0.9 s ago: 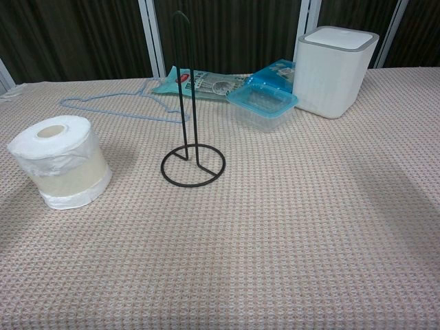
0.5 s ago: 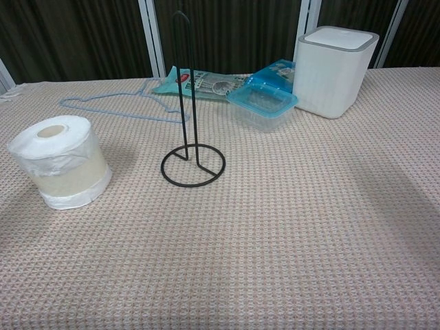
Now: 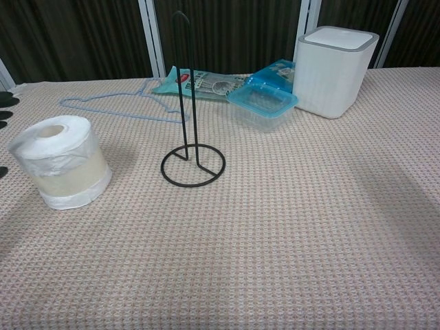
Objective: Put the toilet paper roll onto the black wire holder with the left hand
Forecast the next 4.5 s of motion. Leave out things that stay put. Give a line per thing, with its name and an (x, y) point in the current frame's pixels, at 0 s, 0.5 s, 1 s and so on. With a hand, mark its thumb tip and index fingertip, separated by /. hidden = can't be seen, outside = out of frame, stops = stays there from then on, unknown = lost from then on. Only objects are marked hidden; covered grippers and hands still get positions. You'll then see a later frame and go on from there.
white toilet paper roll: (62, 162) (62, 162) (63, 160) (63, 158) (52, 121) hidden hidden (146, 0) (172, 0) (177, 2)
left robot hand: (8, 170)/(19, 100) (44, 171)/(46, 105) (56, 169)/(56, 108) (61, 163)/(62, 114) (42, 122)/(42, 75) outside outside outside outside outside

